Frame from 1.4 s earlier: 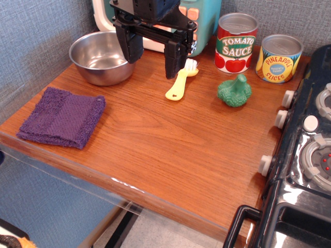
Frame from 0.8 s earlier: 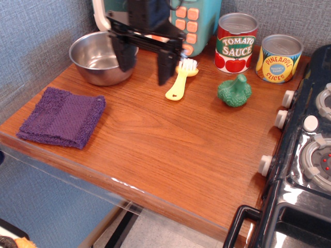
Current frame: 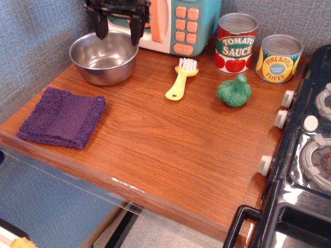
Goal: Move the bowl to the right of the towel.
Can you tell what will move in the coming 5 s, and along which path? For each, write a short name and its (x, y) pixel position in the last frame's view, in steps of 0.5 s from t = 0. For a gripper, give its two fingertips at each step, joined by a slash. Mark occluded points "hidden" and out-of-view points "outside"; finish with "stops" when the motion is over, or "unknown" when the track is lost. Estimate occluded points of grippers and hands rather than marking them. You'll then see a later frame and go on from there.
steel bowl: (103, 58) (103, 58) (101, 58) (100, 56) (129, 42) (163, 79) (182, 135) (167, 150) (162, 151) stops
black robot gripper: (102, 38)/(135, 44) (114, 61)/(145, 71) (122, 67)/(139, 75) (124, 60)/(133, 66) (155, 55)/(163, 61) (188, 105)/(197, 112) (203, 167)/(210, 175) (186, 177)/(194, 187) (166, 137)/(191, 152) (146, 96)/(187, 115) (134, 92)/(171, 110)

